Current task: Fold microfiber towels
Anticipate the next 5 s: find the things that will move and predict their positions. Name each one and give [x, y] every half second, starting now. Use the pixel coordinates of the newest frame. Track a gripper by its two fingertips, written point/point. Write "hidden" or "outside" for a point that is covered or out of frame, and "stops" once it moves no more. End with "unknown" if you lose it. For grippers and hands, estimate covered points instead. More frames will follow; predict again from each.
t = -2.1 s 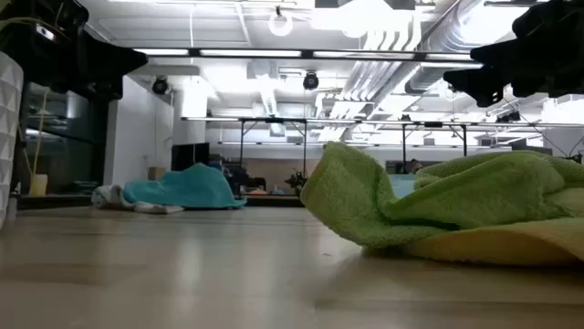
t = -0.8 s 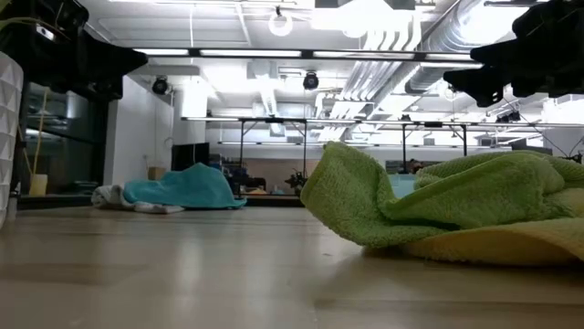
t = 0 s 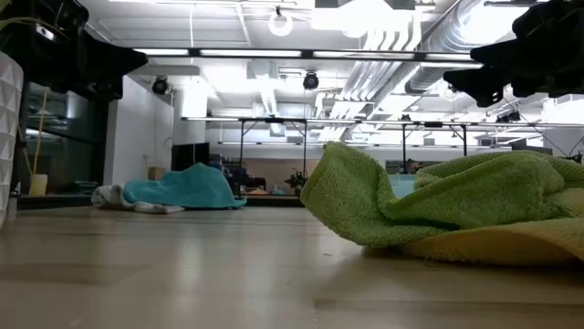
robot's left gripper: [148, 59]/[147, 59] [147, 59]/[147, 59] [147, 59]/[147, 59] [147, 59]/[147, 59] [147, 59]/[147, 59] [147, 59]/[147, 59] [147, 57]/[147, 57] [165, 17]/[165, 17] [166, 108]/[174, 104] [132, 178]/[152, 174] [128, 184]/[147, 182]

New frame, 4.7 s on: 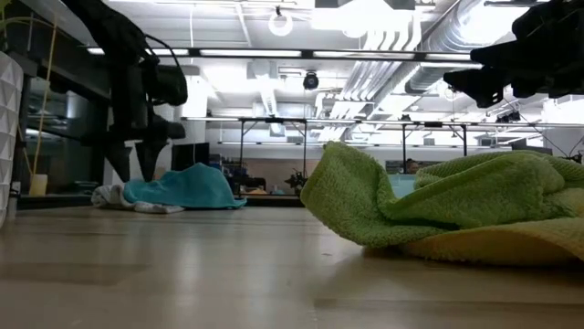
teal microfiber towel: [185, 189] [185, 188] [193, 188] [195, 189] [194, 189] [191, 189] [189, 188] [188, 189] [190, 189] [217, 166] [208, 176]
robot's left gripper: [126, 183]/[146, 182] [137, 184]/[155, 180] [162, 180]/[174, 177] [159, 180]/[170, 178] [156, 179]/[171, 177] [146, 180]/[159, 179] [144, 178]/[156, 178] [131, 194]/[145, 194] [139, 193]/[144, 193] [238, 90]/[238, 90] [211, 101]/[211, 101]

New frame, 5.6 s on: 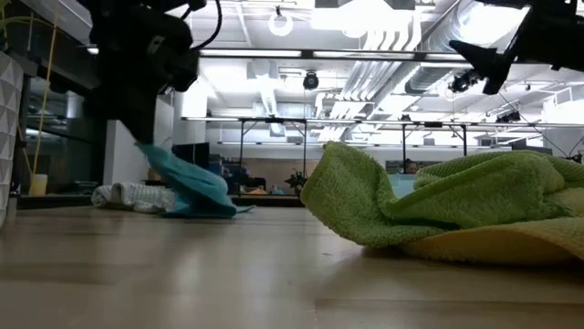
teal microfiber towel: [196, 188] [198, 186] [198, 185] [198, 183] [198, 180] [198, 180] [205, 172] [249, 148] [278, 144] [263, 165] [251, 184]
robot's left gripper: [147, 144]/[147, 144] [168, 128]/[168, 128] [163, 127]/[163, 127] [171, 120]/[171, 120] [183, 110]/[183, 110] [184, 110]/[184, 110] [184, 89]/[184, 89] [222, 74]/[222, 74] [212, 80]/[212, 80] [156, 124]/[156, 124] [146, 152]/[146, 152]
robot's right gripper: outside/[447, 43] [374, 31]/[378, 70] [284, 69]/[300, 95] [259, 161]/[277, 172] [233, 201]/[259, 207] [233, 211]/[252, 211] [270, 177]/[270, 177] [327, 90]/[327, 90] [347, 83]/[347, 83] [353, 140]/[353, 140] [350, 163]/[350, 163]

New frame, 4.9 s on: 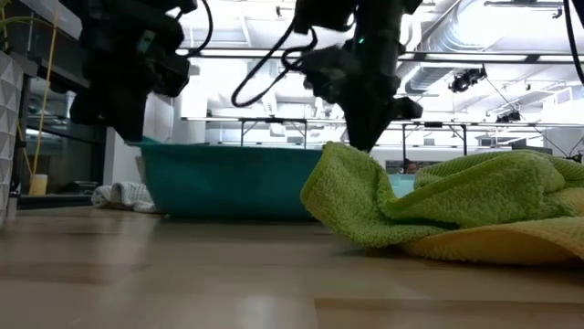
teal microfiber towel: [251, 182] [252, 190] [252, 199] [253, 207] stops
robot's left gripper: [137, 145]/[137, 145] [172, 173]/[172, 173] [181, 179]/[181, 179] [179, 178]/[184, 177] [198, 159]/[206, 156] [197, 185]/[198, 185] [185, 214]/[185, 214] [170, 214]/[170, 214] [182, 162]/[182, 162] [153, 191]/[146, 192] [149, 205]/[131, 210]
robot's right gripper: [357, 161]/[357, 161] [335, 173]/[335, 173] [335, 179]/[335, 179] [330, 177]/[342, 177] [331, 168]/[348, 168] [332, 178]/[339, 179] [352, 215]/[353, 215] [394, 211]/[394, 211] [400, 183]/[400, 183] [381, 142]/[381, 142] [366, 139]/[366, 140]

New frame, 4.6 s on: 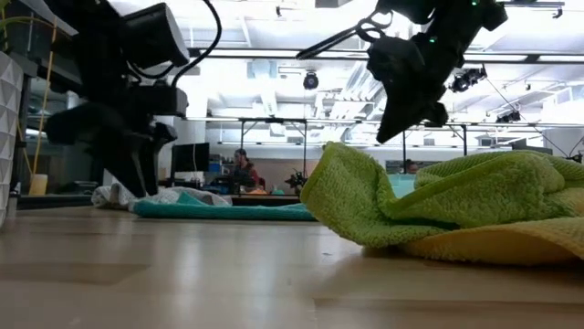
robot's left gripper: [154, 195]/[143, 197] [151, 208]/[135, 214] [139, 217]/[137, 218] [137, 218]/[137, 218] [137, 218]/[137, 218] [115, 222]/[115, 222] [129, 192]/[129, 192] [161, 194]/[161, 194] [161, 194]/[163, 194] [173, 164]/[173, 157] [184, 156]/[188, 146]
robot's right gripper: [378, 141]/[378, 141] [364, 139]/[364, 139] [334, 146]/[335, 148] [345, 218]/[335, 210] [360, 223]/[354, 218] [380, 220]/[380, 220] [380, 168]/[380, 168] [374, 191]/[374, 191] [371, 190]/[372, 190] [378, 162]/[392, 171] [410, 170]/[433, 190]

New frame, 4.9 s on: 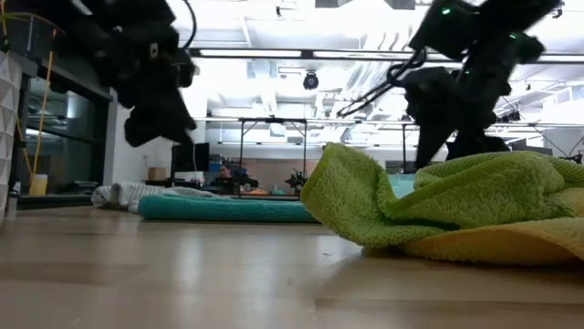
teal microfiber towel: [262, 209] [262, 209] [264, 210] [297, 205] [331, 200] [340, 194] [314, 192] [301, 198] [297, 199] stops
robot's left gripper: [191, 145]/[195, 132] [170, 192]/[173, 187] [163, 221]/[163, 221] [174, 216]/[174, 216] [218, 173]/[218, 173] [231, 226]/[231, 226] [241, 222]/[241, 222] [241, 222]/[241, 222] [242, 216]/[242, 216] [245, 139]/[245, 139] [268, 166]/[268, 166]
robot's right gripper: [416, 169]/[437, 187] [386, 194]/[411, 215] [358, 201]/[384, 222] [375, 222]/[387, 230] [446, 186]/[446, 186] [390, 152]/[390, 152] [318, 151]/[318, 151] [276, 177]/[276, 177] [261, 156]/[274, 174] [283, 106]/[300, 131] [361, 163]/[363, 167]

